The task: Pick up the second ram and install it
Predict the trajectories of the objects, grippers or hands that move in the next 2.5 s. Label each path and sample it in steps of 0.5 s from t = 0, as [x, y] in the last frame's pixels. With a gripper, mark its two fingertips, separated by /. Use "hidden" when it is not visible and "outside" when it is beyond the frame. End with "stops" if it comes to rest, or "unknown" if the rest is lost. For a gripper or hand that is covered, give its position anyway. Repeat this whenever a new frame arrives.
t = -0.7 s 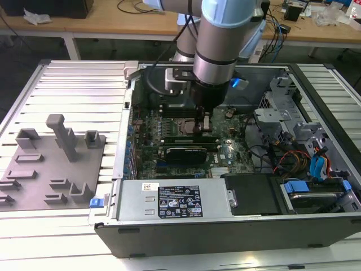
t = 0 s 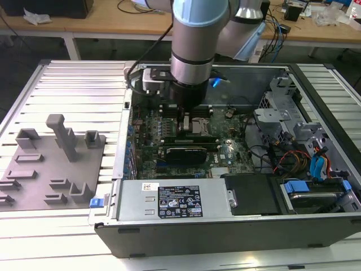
gripper: [175, 137]/[175, 138] [171, 140]/[171, 140] [171, 139]/[171, 139] [181, 138]/[181, 138] [186, 133]/[186, 133] [187, 124]/[187, 124]

